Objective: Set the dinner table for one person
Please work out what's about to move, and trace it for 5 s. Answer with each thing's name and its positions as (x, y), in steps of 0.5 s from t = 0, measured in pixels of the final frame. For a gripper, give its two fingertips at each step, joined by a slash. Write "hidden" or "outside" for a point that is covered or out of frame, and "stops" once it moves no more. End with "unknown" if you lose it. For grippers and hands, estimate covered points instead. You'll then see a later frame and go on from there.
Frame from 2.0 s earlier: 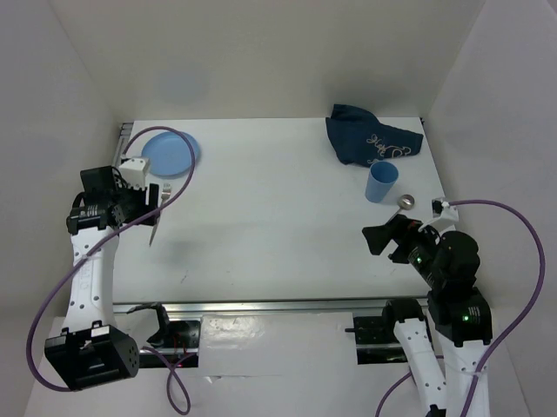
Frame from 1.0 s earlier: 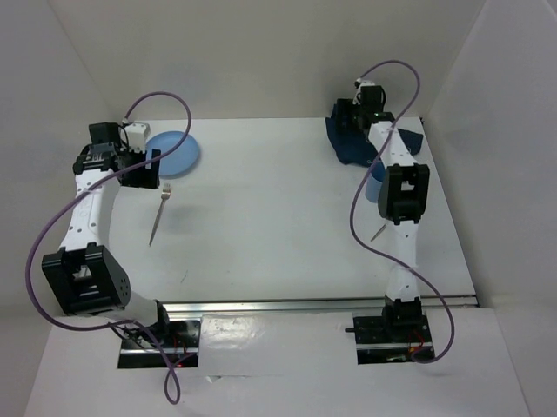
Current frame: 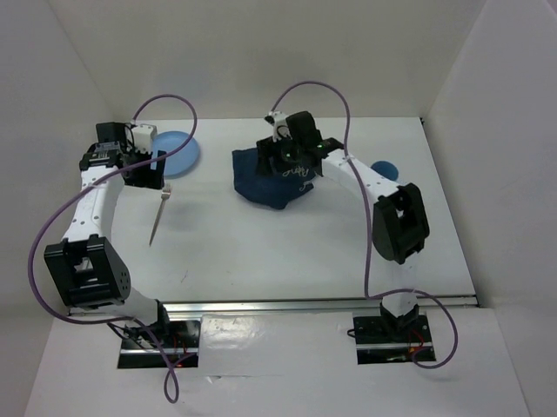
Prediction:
dark blue cloth placemat: (273, 176) (271, 175) (272, 191) (272, 203) (273, 204) (274, 205) (275, 204) (275, 205) (273, 208) stops
robot's left gripper: (136, 180)/(163, 184) (159, 180)/(184, 187) (209, 166)/(229, 171) (216, 195)/(235, 203) (217, 196)/(236, 202) (228, 202)/(228, 202) (227, 200)/(238, 203) (233, 197)/(234, 197) (227, 205)/(227, 205) (223, 208)/(223, 208) (223, 208)/(223, 208)
robot's right gripper: (257, 171)/(273, 165) (281, 163)/(302, 168) (294, 189)/(294, 189) (293, 194)/(293, 194) (293, 194)/(293, 194) (294, 195)/(294, 195) (294, 190)/(294, 190) (294, 192)/(294, 192) (286, 193)/(308, 191) (290, 182)/(311, 185) (293, 197)/(293, 197)

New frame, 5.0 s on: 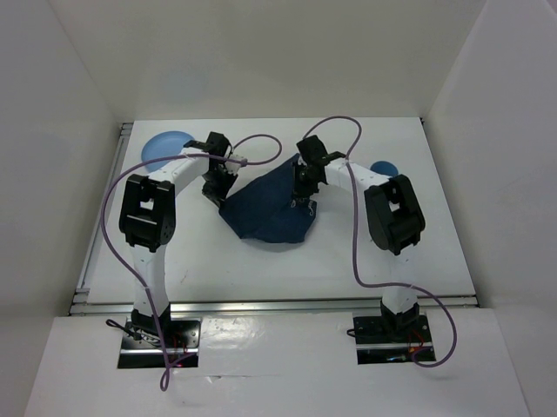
dark blue cloth placemat: (271, 207) (245, 162) (245, 176) (249, 208) (255, 228) (256, 228) (260, 227) (274, 225) (279, 225) stops
robot's left gripper: (223, 208)/(223, 208) (167, 148)/(167, 148) (139, 161)/(139, 161) (146, 181)/(146, 181) (172, 155)/(194, 161) (162, 189)/(189, 196) (160, 211)/(186, 220) (166, 213)/(192, 221) stops
robot's right gripper: (293, 197)/(293, 197) (310, 155)/(310, 155) (339, 157)/(339, 157) (333, 183)/(333, 183) (315, 159)/(331, 163) (308, 198)/(314, 198) (316, 232)/(316, 232) (334, 225)/(334, 225) (337, 223)/(347, 228) (378, 213)/(389, 224) (383, 226)/(393, 237)

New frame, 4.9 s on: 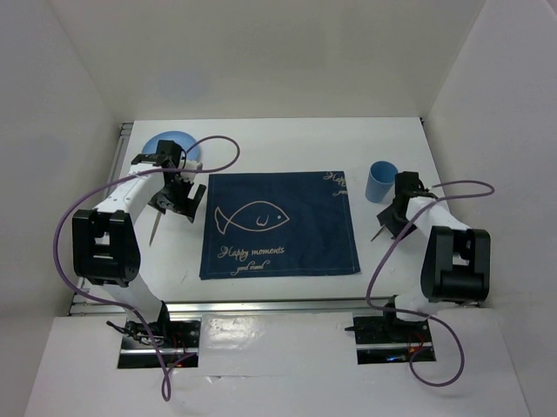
metal fork: (160, 212) (160, 212) (160, 212) (160, 212) (160, 212) (160, 212) (160, 212) (160, 212) (161, 213) (174, 217) (200, 222)
metal spoon: (394, 215) (404, 208) (422, 189) (360, 146) (326, 187) (327, 221) stops
robot's left gripper: (166, 213)/(192, 220) (165, 213)/(191, 220) (163, 213)/(190, 220) (163, 210)/(189, 217) (157, 209)/(184, 216) (156, 209)/(183, 216) (156, 211)/(183, 218) (152, 212)/(170, 217) (159, 220)/(159, 220) (169, 215)/(169, 215) (209, 218)/(209, 218)
robot's right gripper: (384, 225)/(393, 237) (395, 226)/(395, 226) (418, 207)/(418, 207) (393, 148)/(393, 148) (324, 211)/(324, 211) (329, 234)/(329, 234) (320, 232)/(335, 232) (313, 206)/(332, 207) (317, 201)/(337, 202) (322, 195)/(343, 197) (324, 197)/(344, 200)

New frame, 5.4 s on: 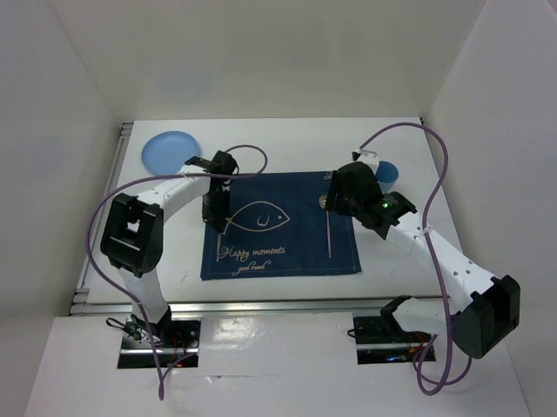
blue plate: (171, 154) (171, 154) (171, 154) (171, 154) (171, 154) (173, 152) (180, 151) (191, 155) (206, 153) (237, 180) (277, 235)
robot's left gripper: (221, 231)/(221, 231) (223, 237)/(223, 237) (223, 239)/(224, 239) (218, 234)/(228, 234) (150, 148)/(163, 143) (145, 165)/(156, 159) (152, 166)/(158, 163) (170, 165)/(170, 165) (173, 161)/(173, 161) (241, 183)/(241, 183) (260, 214)/(260, 214)
robot's right gripper: (329, 200)/(350, 203) (330, 200)/(351, 204) (330, 201)/(350, 204) (330, 201)/(351, 205) (309, 186)/(329, 187) (302, 192)/(322, 192) (304, 195)/(324, 196) (307, 197)/(327, 198) (309, 196)/(330, 198) (323, 186)/(345, 192) (337, 192)/(358, 200)

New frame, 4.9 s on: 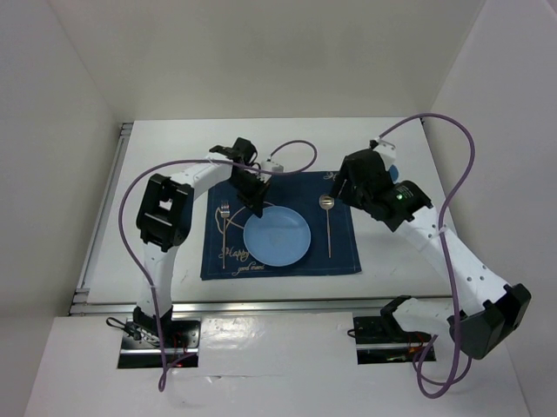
blue cup: (381, 182) (381, 182) (381, 182) (381, 182) (380, 180) (339, 167) (315, 169) stops
robot's left gripper: (261, 216)/(261, 216) (260, 212)/(260, 212) (255, 203)/(259, 206) (249, 189)/(255, 193) (238, 188)/(243, 191) (221, 182)/(227, 184) (214, 184)/(220, 186) (214, 184)/(220, 186) (198, 179)/(204, 181) (128, 205)/(135, 204) (131, 197)/(137, 196)
robot's right gripper: (335, 188)/(356, 196) (343, 193)/(366, 203) (391, 165)/(414, 178) (397, 165)/(413, 175) (394, 185)/(395, 185) (352, 152)/(352, 152) (328, 167)/(328, 167) (312, 161)/(338, 162) (369, 141)/(400, 149) (399, 193)/(428, 209) (390, 198)/(418, 213)

